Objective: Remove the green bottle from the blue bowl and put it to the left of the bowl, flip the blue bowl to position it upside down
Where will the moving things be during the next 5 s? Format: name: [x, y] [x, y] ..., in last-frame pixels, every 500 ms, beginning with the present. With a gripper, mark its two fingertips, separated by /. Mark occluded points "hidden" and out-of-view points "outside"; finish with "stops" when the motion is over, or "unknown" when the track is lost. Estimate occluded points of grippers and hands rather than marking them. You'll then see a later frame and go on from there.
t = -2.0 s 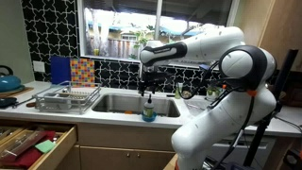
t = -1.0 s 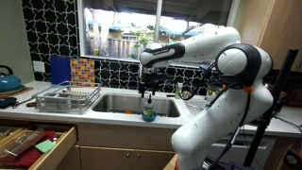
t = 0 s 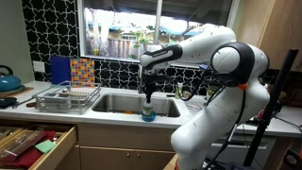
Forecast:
green soap bottle: [148, 108] [140, 107] [132, 105] [124, 105] [119, 108] stops
gripper: [149, 98]/[148, 98] [150, 94]/[148, 94] [141, 86]/[139, 86] [126, 93]/[124, 93] [121, 96]/[120, 96] [122, 90]/[115, 90] [141, 89]/[135, 90] [148, 95]/[145, 96] [150, 99]/[148, 100] [154, 108]/[153, 109] [155, 111]/[154, 113]

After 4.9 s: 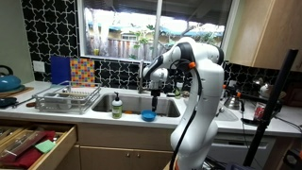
blue bowl: [149, 116] [149, 116] [148, 115] [151, 111] [149, 108] [147, 108] [148, 108] [150, 108] hidden hidden hidden
gripper: [155, 110]/[154, 112] [154, 115]/[152, 116] [152, 115]/[151, 115] [155, 108]/[155, 109] [152, 103]/[151, 104] [151, 103]/[151, 104] [148, 101]/[149, 102] [149, 99]/[149, 100] [151, 100]/[151, 101] [150, 104]/[150, 105] [148, 104]/[148, 111]

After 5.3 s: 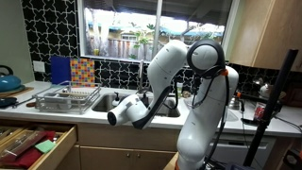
blue bowl: hidden hidden hidden hidden [141, 110] [141, 113] [141, 115] [142, 117] stops
gripper: [147, 104]/[148, 109] [147, 104]/[147, 106] [146, 104]/[146, 105] [144, 104]/[144, 105] [141, 105]/[142, 109] [137, 107]/[139, 117] [138, 108]/[139, 120] [137, 111]/[137, 123] [136, 112]/[134, 124] [142, 98]/[138, 107] [147, 86]/[139, 91]

